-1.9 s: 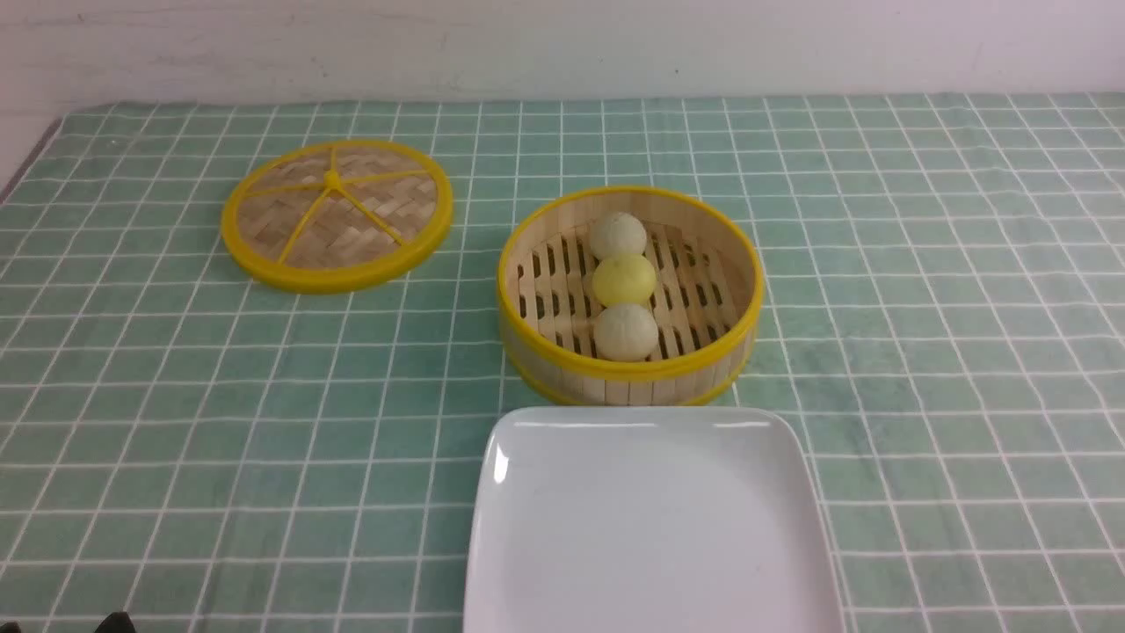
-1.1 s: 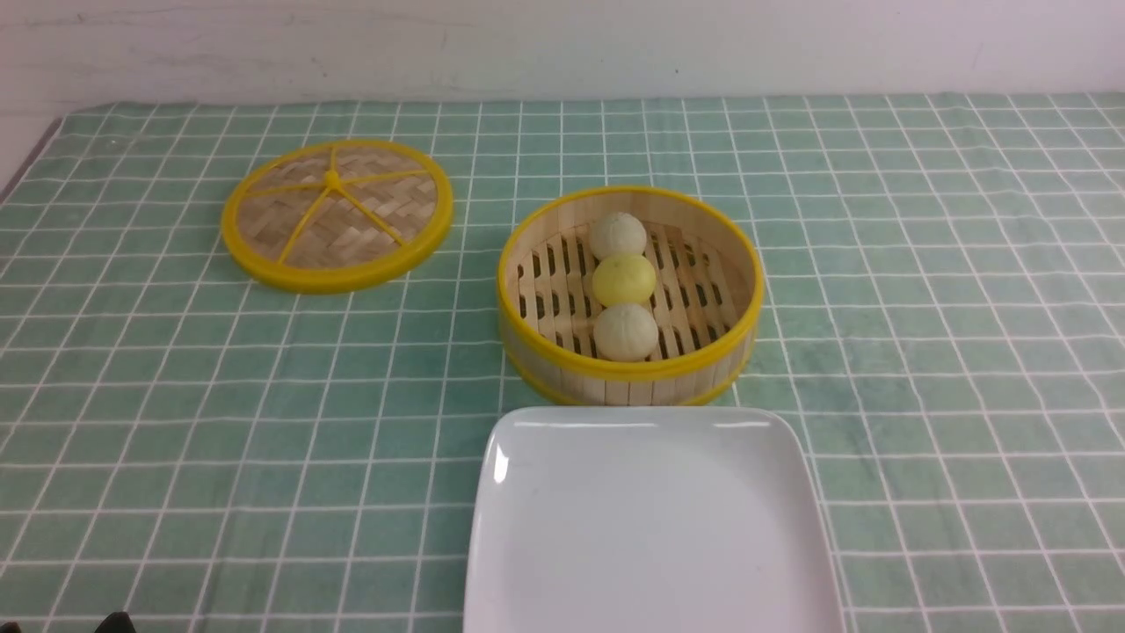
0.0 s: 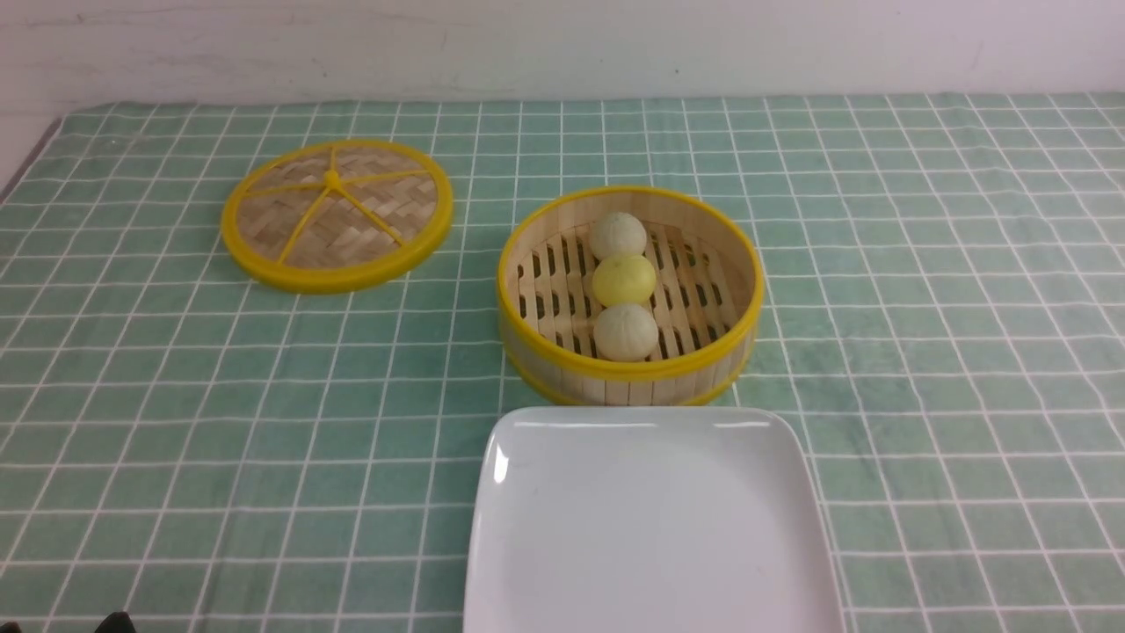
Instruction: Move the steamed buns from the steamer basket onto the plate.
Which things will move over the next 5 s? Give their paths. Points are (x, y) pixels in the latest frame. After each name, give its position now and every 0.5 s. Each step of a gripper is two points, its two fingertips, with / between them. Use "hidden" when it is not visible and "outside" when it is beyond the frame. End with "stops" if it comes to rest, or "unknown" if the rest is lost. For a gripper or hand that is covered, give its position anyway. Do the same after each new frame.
robot's left gripper: outside outside outside outside outside outside (41, 609)/(104, 569) (23, 552)/(53, 505) (2, 534)/(36, 490) outside outside

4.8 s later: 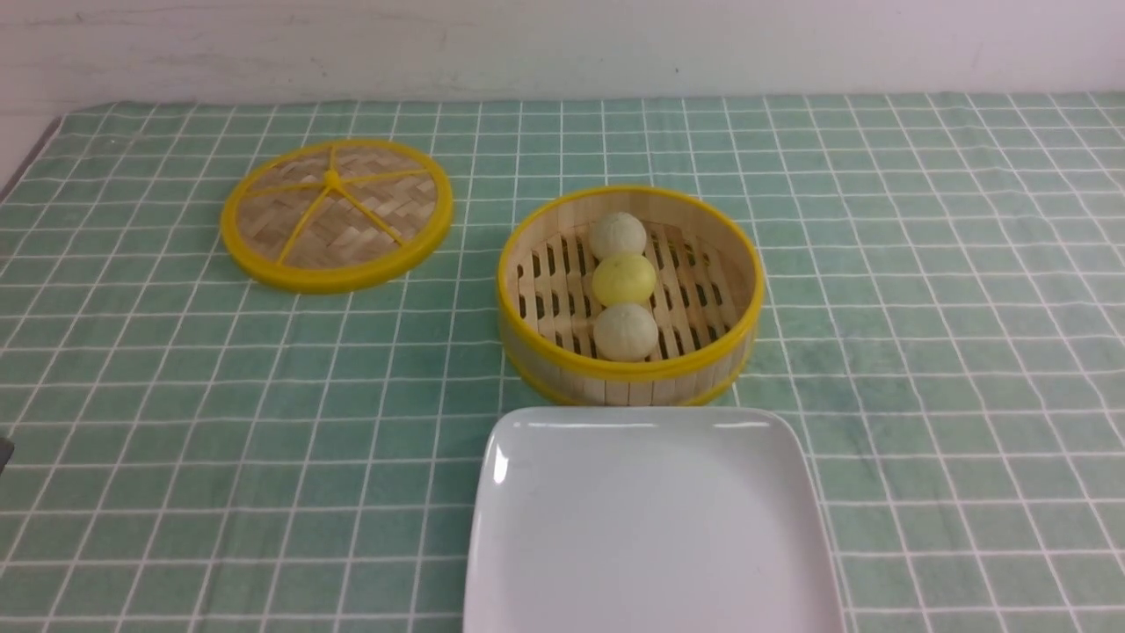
robot's left gripper: outside outside/(78, 303) (220, 263)/(298, 264) (419, 232)/(465, 230) (450, 182)/(501, 206) (476, 243)/(529, 271) (552, 276)/(604, 303) (595, 278)/(648, 301) (597, 308)/(648, 328) (620, 314)/(633, 318) (619, 330)/(640, 337)
robot's right gripper: outside (986, 39)/(1011, 31) (888, 65)/(906, 55) (884, 61)/(901, 50) stops

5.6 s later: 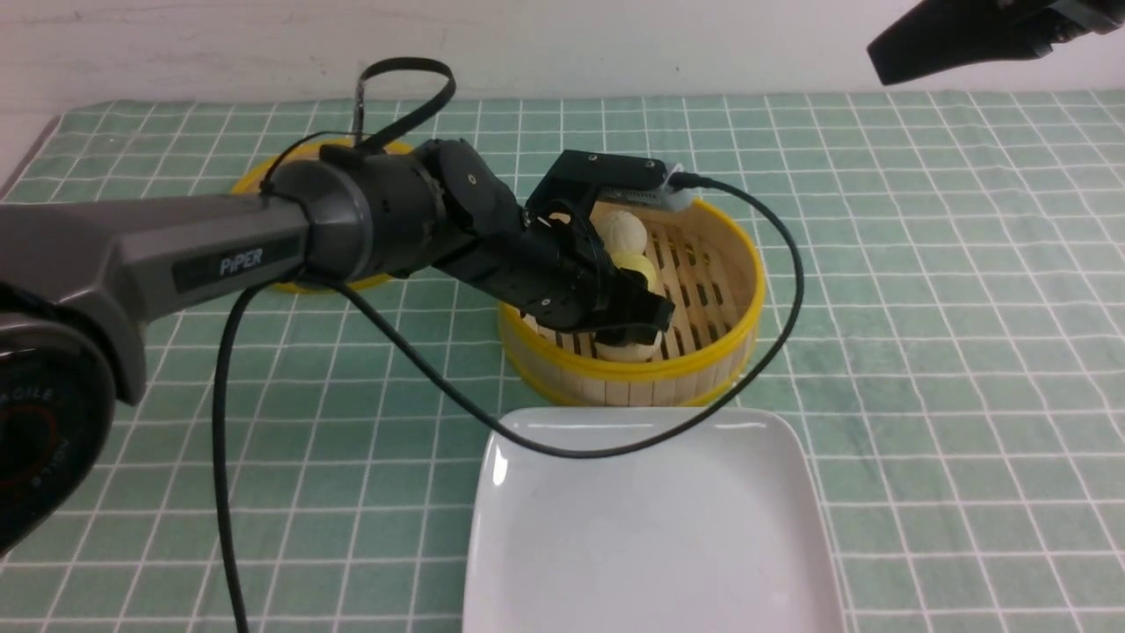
white steamed bun: (629, 332) (631, 334) (610, 195) (539, 426) (547, 480) (560, 498) stops
robot's left gripper: (624, 322)/(662, 332) (645, 327)/(648, 328) (600, 173)/(603, 174) (525, 395)/(528, 396) (562, 466)/(564, 467) (564, 469)/(577, 477) (566, 412)/(628, 438) (559, 165)/(630, 192) (421, 102)/(505, 132) (415, 133)/(497, 159) (415, 145)/(491, 170)
robot's right gripper: (879, 63)/(897, 56) (875, 60)/(894, 53) (874, 58)/(892, 52) (874, 58)/(892, 52) (874, 58)/(892, 52) (874, 58)/(892, 52) (878, 66)/(897, 59) (743, 221)/(768, 209) (599, 310)/(634, 268) (605, 235)/(644, 202) (598, 291)/(633, 262)

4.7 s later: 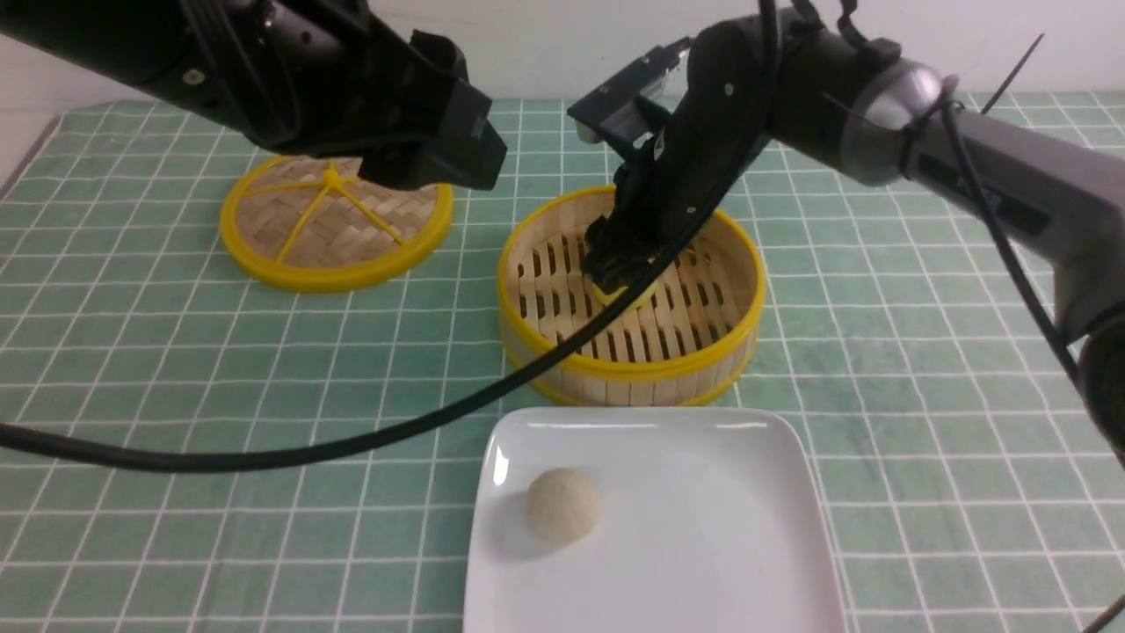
yellow steamed bun: (624, 281) (624, 281) (624, 283) (668, 284) (729, 284) (784, 383) (673, 489) (668, 506) (681, 520) (694, 535) (694, 535)
robot's left gripper: (416, 137)/(493, 162) (414, 147)/(490, 171) (411, 158)/(486, 183) (413, 165)/(480, 188) (412, 168)/(474, 190) (415, 162)/(477, 184) (433, 183)/(493, 203) (433, 183)/(492, 203) (433, 182)/(492, 203) (433, 183)/(492, 203) (429, 196)/(487, 217)
robot's right gripper: (601, 283)/(638, 251) (601, 285)/(628, 262) (615, 288)/(628, 275) (648, 177)/(649, 176) (774, 23)/(775, 22) (778, 353)/(779, 352) (670, 469)/(671, 469) (663, 493)/(664, 490) (638, 480)/(665, 433) (775, 116)/(832, 47) (781, 89)/(821, 63)

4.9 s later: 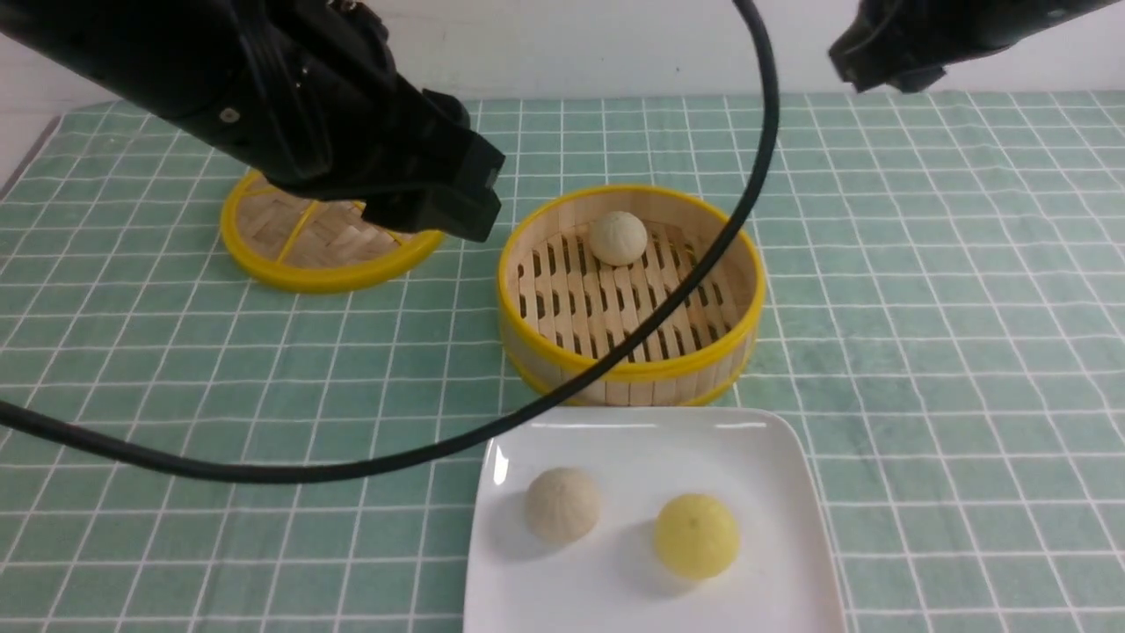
white steamed bun: (617, 239) (617, 239) (617, 239) (617, 239) (628, 220) (682, 121) (736, 23) (758, 185) (771, 412) (768, 461) (761, 466)
robot's left gripper: (429, 196)/(487, 216) (427, 203)/(485, 225) (424, 211)/(482, 232) (421, 217)/(479, 239) (421, 217)/(479, 239) (418, 217)/(476, 239) (413, 189)/(471, 211) (417, 176)/(476, 198) (427, 186)/(484, 208) (439, 199)/(496, 220) (440, 199)/(497, 220)
robot's right gripper: (836, 67)/(885, 35) (640, 141)/(670, 125) (615, 232)/(647, 212) (607, 222)/(643, 199) (609, 237)/(638, 218) (623, 224)/(624, 223) outside (790, 215)/(792, 213) (779, 456)/(781, 454) (757, 457)/(759, 455) (751, 463)/(762, 450)

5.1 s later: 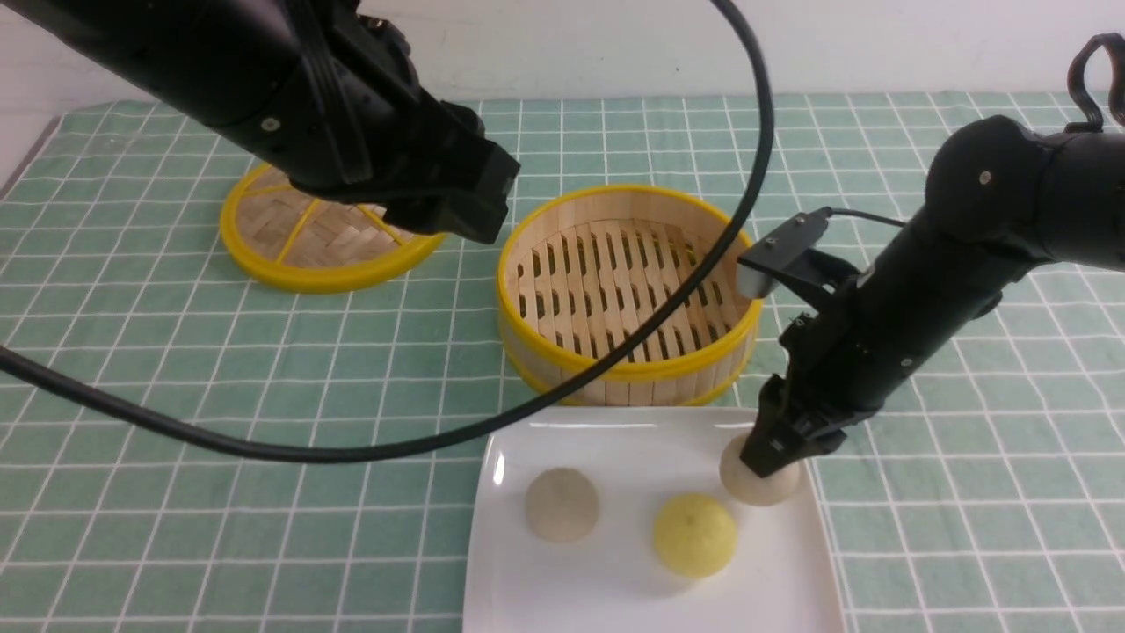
white steamed bun: (763, 468) (768, 498) stops
robot's left gripper: (440, 200)/(497, 220) (441, 207)/(493, 226) (461, 145)/(509, 160) (478, 56)/(527, 72) (483, 20)/(532, 37) (489, 16)/(537, 31) outside/(540, 6) outside outside outside outside/(538, 6)
robot's right gripper: (748, 466)/(764, 448) (727, 405)/(747, 384) outside outside outside outside outside outside outside stops

